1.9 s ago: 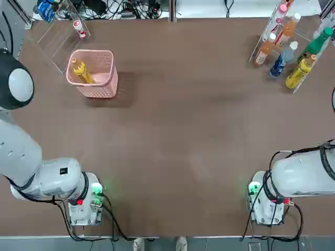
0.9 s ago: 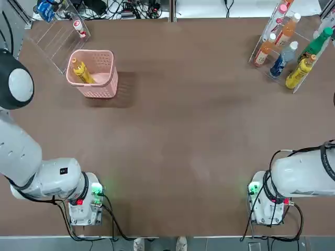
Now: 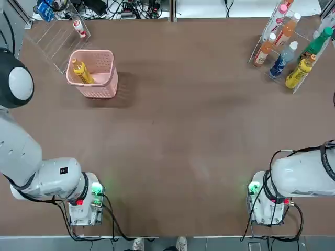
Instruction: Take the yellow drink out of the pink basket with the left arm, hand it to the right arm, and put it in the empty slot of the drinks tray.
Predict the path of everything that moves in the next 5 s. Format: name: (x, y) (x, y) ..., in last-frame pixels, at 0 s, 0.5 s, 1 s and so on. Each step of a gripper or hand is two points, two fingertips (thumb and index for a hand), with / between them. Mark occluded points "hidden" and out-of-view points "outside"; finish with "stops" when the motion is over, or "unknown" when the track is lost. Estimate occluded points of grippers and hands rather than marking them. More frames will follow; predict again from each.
left gripper: (45, 7)/(58, 6) (51, 11)/(64, 9) (56, 19)/(69, 18) (73, 30)/(89, 29) (72, 39)/(87, 38) (70, 45)/(85, 43) (68, 46)/(83, 44) (67, 51)/(83, 49) (67, 55)/(82, 54) (69, 59)/(83, 58) (70, 59)/(83, 57)

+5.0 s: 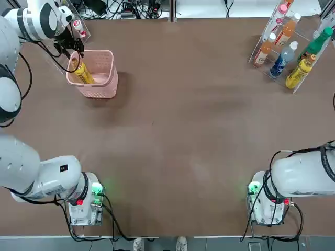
yellow drink bottle: (83, 73) (83, 73) (83, 73) (83, 73) (84, 72) (84, 72) (84, 72) (84, 65) (82, 43) (79, 25) (80, 18)
left gripper: (70, 59)/(83, 57) (71, 61)/(83, 59) (72, 61)/(83, 59) (72, 63)/(83, 62) (73, 63)/(82, 61) (73, 62)/(81, 60) (74, 61)/(81, 60) (72, 53)/(79, 51) (67, 27)/(75, 26) (61, 7)/(70, 5) outside

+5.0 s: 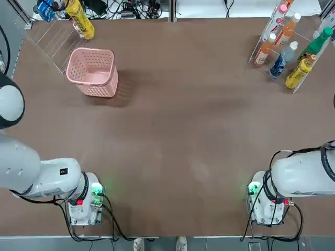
yellow drink bottle: (80, 18) (94, 18) (107, 21) (120, 24) (131, 30) (141, 37) (151, 44) (162, 52) (166, 58) (167, 62) (170, 65)
left gripper: outside outside outside (109, 6)/(119, 5) (119, 12)/(128, 11) (132, 19)/(140, 18) (144, 27)/(151, 26) (156, 37)/(163, 36) (162, 44)/(169, 44) (164, 49)/(171, 49) (166, 52)/(173, 52)

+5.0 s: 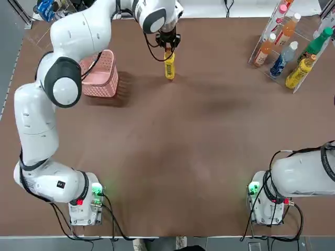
left gripper: (166, 52)/(173, 52) (166, 52)/(173, 52) (166, 52)/(174, 52) (165, 50)/(174, 50) (158, 42)/(173, 41) (142, 23)/(159, 23) outside outside outside outside outside
right gripper: outside outside outside outside outside outside (205, 10)/(225, 13) (178, 24)/(195, 28) (163, 46)/(179, 48) (162, 50)/(177, 52) (163, 51)/(177, 52)
human hand: outside (226, 153)/(241, 140) (232, 141)/(256, 133) outside outside outside outside outside outside outside outside

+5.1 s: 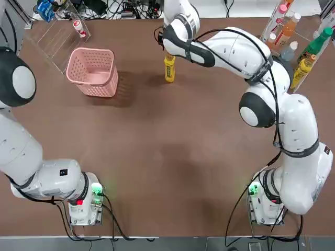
yellow drink bottle: (170, 66) (170, 66) (171, 66) (170, 66) (170, 66) (171, 66) (175, 52) (211, 27) (267, 16) (291, 11) (305, 7)
right gripper: (163, 51)/(177, 52) (165, 56)/(177, 56) (167, 54)/(176, 55) (166, 53)/(174, 54) (167, 53)/(175, 54) (167, 53)/(175, 53) (173, 39)/(180, 40) (211, 9)/(219, 10) outside outside outside

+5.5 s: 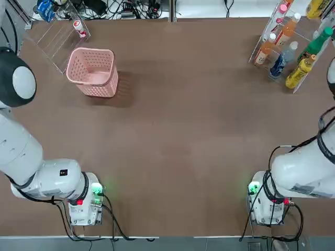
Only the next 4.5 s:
yellow drink bottle: (320, 2) (319, 2) (316, 3) (314, 4) (315, 7) (316, 10) (316, 11) (317, 8) (318, 6) (315, 9)

